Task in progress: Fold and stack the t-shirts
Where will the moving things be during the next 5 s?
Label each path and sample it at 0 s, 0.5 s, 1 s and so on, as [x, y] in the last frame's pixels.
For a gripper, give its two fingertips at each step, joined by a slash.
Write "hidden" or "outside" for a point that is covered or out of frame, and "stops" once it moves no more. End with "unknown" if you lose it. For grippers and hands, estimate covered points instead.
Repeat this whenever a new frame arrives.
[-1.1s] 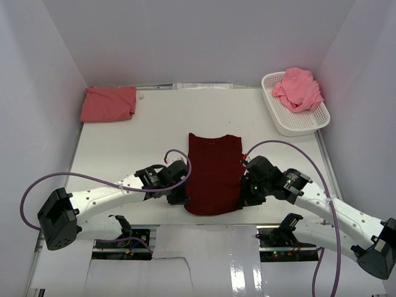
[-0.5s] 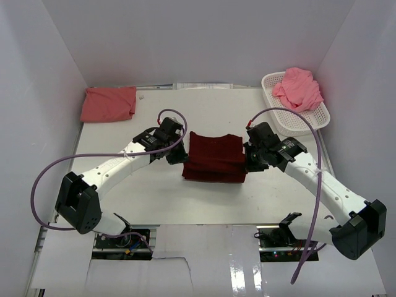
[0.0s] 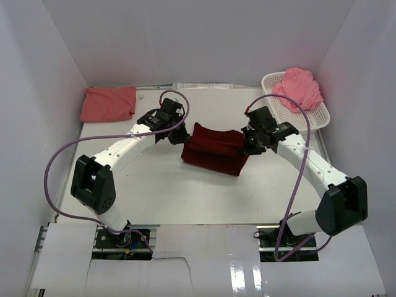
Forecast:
dark red t-shirt: [215, 150] [217, 146] [217, 145] [217, 144] [218, 143] [217, 142] [214, 139] [210, 136] [211, 136] [213, 136] [195, 126]
robot's left gripper: [189, 140]/[189, 140] [193, 128]/[193, 128] [188, 126]/[204, 119] [186, 118]/[201, 110] [209, 125]/[212, 123] [201, 125]/[206, 123] [187, 113]/[204, 109] [182, 117]/[201, 113] [177, 136]/[195, 132] [190, 135]/[202, 132] [190, 129]/[190, 129]
robot's right gripper: [244, 153]/[244, 153] [246, 141]/[246, 141] [243, 126]/[252, 126] [243, 124]/[244, 124] [233, 129]/[233, 129] [241, 134]/[241, 134] [243, 123]/[248, 124] [243, 115]/[249, 116] [243, 118]/[249, 119] stops

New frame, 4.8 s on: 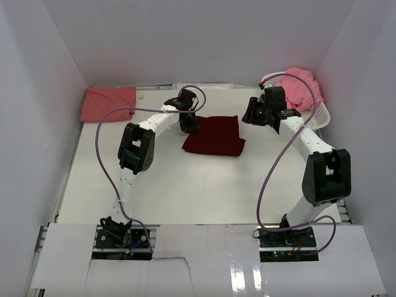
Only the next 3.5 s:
dark red t-shirt: [214, 136] [176, 116] [153, 104] [147, 98] [121, 88] [113, 92] [110, 96] [112, 100]
robot's left gripper: [195, 134]/[195, 134] [162, 115]/[162, 115] [140, 95]/[140, 95] [142, 90]/[142, 90] [113, 77]/[113, 77] [101, 84]/[102, 84] [79, 97]/[91, 84] [91, 96]/[107, 84]
robot's right gripper: [243, 119]/[249, 120] [242, 123]/[248, 124] [239, 124]/[245, 125] [234, 120]/[240, 121] [230, 122]/[236, 122] [224, 127]/[230, 127] stops

